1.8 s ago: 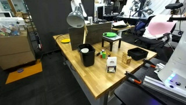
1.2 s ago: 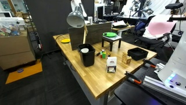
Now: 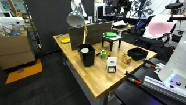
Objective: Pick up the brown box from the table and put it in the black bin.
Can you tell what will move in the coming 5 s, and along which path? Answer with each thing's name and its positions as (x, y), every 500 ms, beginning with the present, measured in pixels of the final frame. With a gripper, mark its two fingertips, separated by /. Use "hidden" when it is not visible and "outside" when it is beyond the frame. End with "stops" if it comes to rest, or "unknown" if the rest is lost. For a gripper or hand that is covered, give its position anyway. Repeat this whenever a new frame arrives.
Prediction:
gripper: (123, 17)/(116, 16) (127, 23)/(119, 23) (128, 25)/(120, 26) (131, 37)/(123, 39) (131, 38)/(122, 40) (132, 42)/(124, 44) (131, 48)/(123, 50) (129, 51)/(121, 53) (129, 53)/(121, 55) (127, 55)/(122, 56) (125, 55)/(125, 55)

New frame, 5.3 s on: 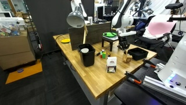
brown cardboard box: (127, 57) (126, 48) (122, 43) (119, 41) (116, 40) (106, 36) (107, 36) (100, 35) (92, 34) (86, 37) (87, 40)
gripper: (125, 54)/(125, 54) (125, 46)/(125, 46) (120, 40)/(120, 40) (120, 39)/(120, 39) (116, 37)/(116, 37) (107, 33)/(107, 33) (107, 33)/(107, 33) (102, 32)/(102, 32) (93, 31)/(93, 31) (87, 34)/(87, 34) (88, 37)/(88, 37)

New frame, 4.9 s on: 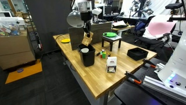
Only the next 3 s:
brown cardboard box: (87, 39) (88, 40) (88, 44) (87, 48) (86, 52) stops
gripper: (88, 36)/(88, 36) (89, 38)/(89, 38) (90, 38)/(89, 40) (92, 35)/(89, 39) (101, 38)/(97, 40) (107, 41)/(101, 43) (109, 42)/(103, 44)

